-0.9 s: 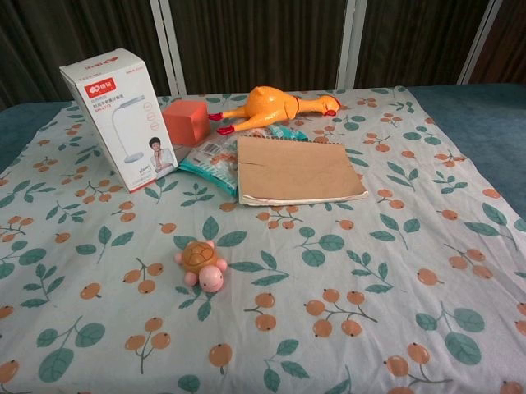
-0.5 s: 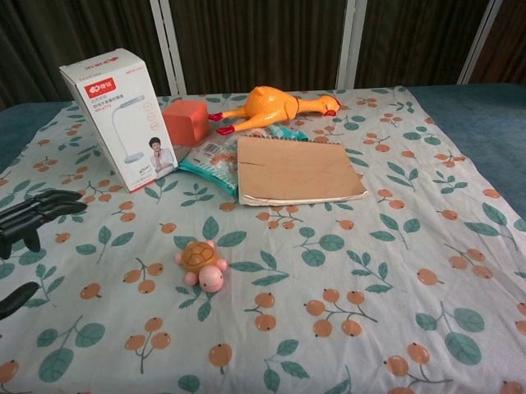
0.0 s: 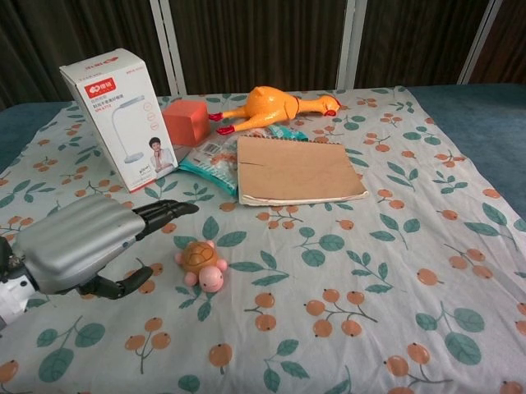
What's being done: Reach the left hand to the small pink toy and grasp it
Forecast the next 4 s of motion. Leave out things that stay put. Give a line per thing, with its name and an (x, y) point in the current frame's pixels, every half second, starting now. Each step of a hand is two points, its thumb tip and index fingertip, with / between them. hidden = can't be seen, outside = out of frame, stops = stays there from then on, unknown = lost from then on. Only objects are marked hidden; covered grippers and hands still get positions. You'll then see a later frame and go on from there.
small pink toy turtle: (201, 265) (203, 263) (196, 258) (196, 245) (196, 258) (189, 262) (194, 247) (195, 258) (204, 263)
five-fingered robot hand: (150, 270)/(197, 209) (190, 280)/(224, 244) (196, 265)/(210, 249) (196, 248)/(213, 233) (188, 267)/(220, 234) (189, 267)/(205, 248) (196, 249)/(207, 236) (186, 260)/(212, 231) (153, 268)/(203, 198)

